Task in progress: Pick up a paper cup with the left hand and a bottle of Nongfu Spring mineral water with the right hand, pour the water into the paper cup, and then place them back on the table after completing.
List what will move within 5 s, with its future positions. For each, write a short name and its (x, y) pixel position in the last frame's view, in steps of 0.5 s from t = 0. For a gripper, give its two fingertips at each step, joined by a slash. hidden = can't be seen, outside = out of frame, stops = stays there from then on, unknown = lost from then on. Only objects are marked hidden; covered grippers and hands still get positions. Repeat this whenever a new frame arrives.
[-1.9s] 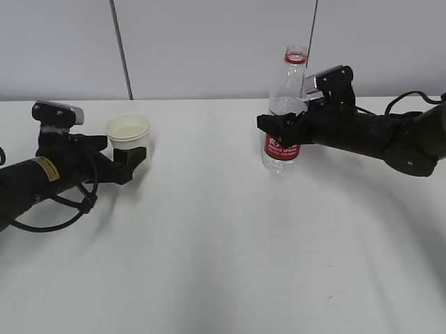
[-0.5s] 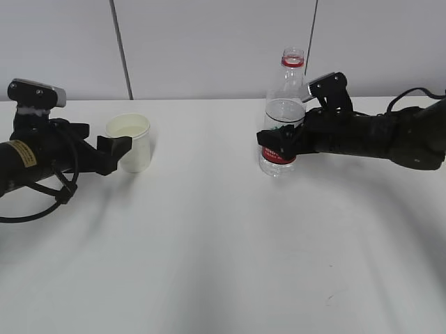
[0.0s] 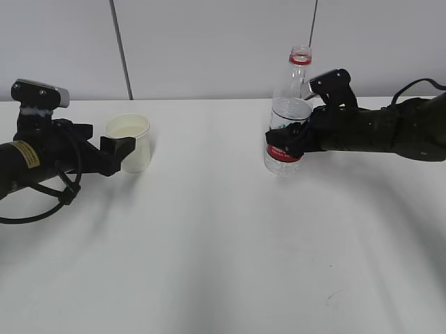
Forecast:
clear water bottle with red label: (291, 115) (294, 122) (300, 116) (298, 118) (296, 119) (294, 121) stops
robot's left gripper: (99, 133)/(128, 141) (100, 133)/(129, 141) (100, 133)/(129, 141) (100, 133)/(129, 141) (100, 133)/(129, 141) (100, 133)/(129, 141) (100, 133)/(129, 141) (100, 133)/(129, 141) (99, 138)/(127, 145) (94, 130)/(124, 137) (87, 124)/(118, 129)
robot's right gripper: (270, 140)/(289, 129) (274, 146)/(293, 135) (279, 137)/(300, 129) (277, 139)/(300, 129) (276, 142)/(300, 130) (281, 148)/(304, 134) (288, 160)/(309, 146) (297, 142)/(321, 131) (303, 130)/(328, 118) (313, 116)/(340, 105) (336, 32)/(371, 26)

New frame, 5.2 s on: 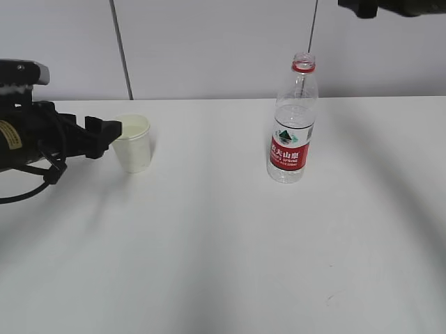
robot's left gripper: (83, 122)/(115, 126) (58, 100)/(93, 102) (25, 50)/(64, 47) (16, 15)/(51, 10) (16, 56)/(51, 56) (6, 74)/(43, 73) outside outside outside stops

